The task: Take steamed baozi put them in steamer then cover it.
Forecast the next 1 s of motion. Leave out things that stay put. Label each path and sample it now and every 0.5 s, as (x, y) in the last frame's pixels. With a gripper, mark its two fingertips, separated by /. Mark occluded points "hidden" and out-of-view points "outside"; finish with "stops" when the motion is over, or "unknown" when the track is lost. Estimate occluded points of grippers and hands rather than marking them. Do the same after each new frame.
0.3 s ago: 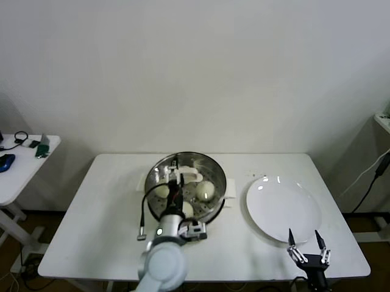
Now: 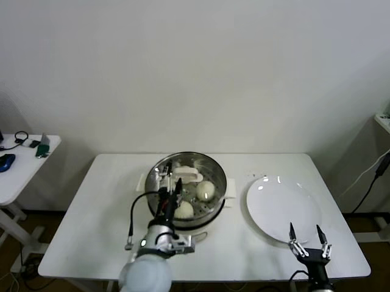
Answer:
robot's left gripper: (172, 159)/(181, 177) (124, 169)/(150, 181) (98, 198)/(125, 201)

